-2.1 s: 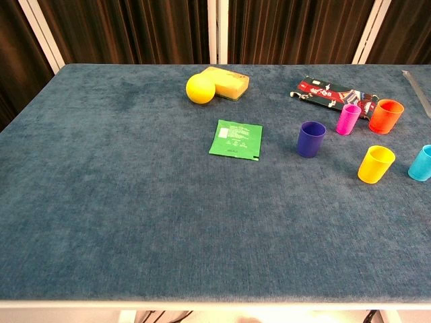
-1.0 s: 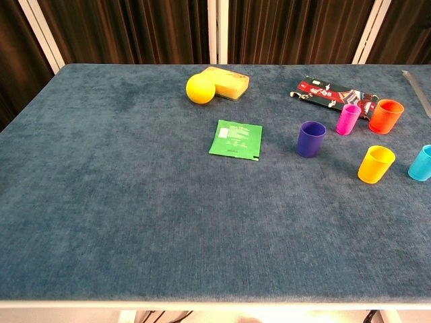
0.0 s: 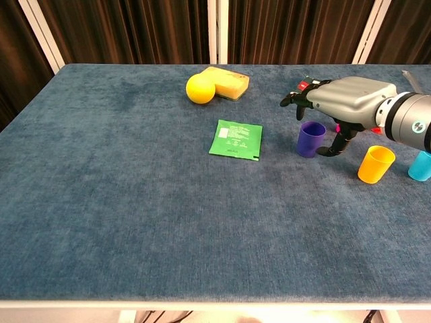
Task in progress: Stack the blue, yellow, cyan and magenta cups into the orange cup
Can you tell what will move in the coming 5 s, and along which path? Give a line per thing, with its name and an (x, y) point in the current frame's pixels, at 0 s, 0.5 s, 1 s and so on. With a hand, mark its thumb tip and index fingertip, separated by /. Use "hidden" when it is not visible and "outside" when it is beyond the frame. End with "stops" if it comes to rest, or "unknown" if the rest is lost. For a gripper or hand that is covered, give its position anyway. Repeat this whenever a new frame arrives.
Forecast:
dark blue cup: (311, 139) (311, 139) (334, 113) (371, 70) (397, 90) (397, 98) (388, 113) (387, 116) stops
five-fingered robot hand: (318, 151)/(281, 104) (317, 147)/(298, 127) (338, 122)/(324, 102) (375, 79)/(363, 57) (401, 97)/(389, 79) (403, 104)/(387, 82) (382, 98)/(354, 52) (401, 157)/(352, 107) (398, 176)/(359, 133) (386, 175)/(356, 143) (384, 168)/(364, 148)

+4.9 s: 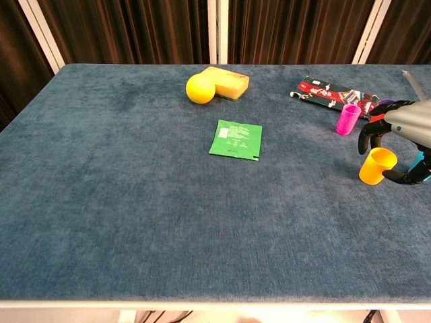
yellow cup: (378, 166) (381, 141) (411, 76) (400, 90) (394, 106) (386, 115) stops
cyan cup: (425, 163) (425, 163) (425, 163) (425, 163) (425, 163) (425, 163) (425, 163) (425, 163) (425, 163) (426, 164) (429, 129)
five-fingered robot hand: (384, 173)/(362, 153) (386, 148)/(369, 130) (416, 81)/(410, 58) (401, 94)/(393, 79) (403, 106)/(389, 82) (424, 87)/(403, 24) outside (430, 176)/(420, 139) (430, 174)/(416, 145) (430, 171)/(415, 153) (430, 134)/(422, 118)

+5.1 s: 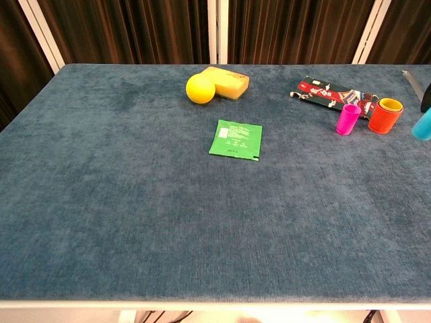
cyan cup: (430, 122) (411, 92) (396, 96) (390, 107) (386, 114) hidden hidden (386, 114) stops
magenta cup: (348, 119) (348, 119) (348, 119) (348, 119) (348, 119) (348, 119) (348, 117) (348, 113) (376, 90) (405, 84) (393, 102)
five-fingered robot hand: (430, 127)/(423, 111) (412, 97)/(403, 82) (397, 100)/(386, 84) (381, 109)/(365, 81) (362, 118)/(344, 86) (355, 124)/(341, 103) (354, 121)/(344, 106) (354, 116)/(345, 101) (382, 93)/(374, 78) (411, 86)/(404, 71) (404, 97)/(394, 66)

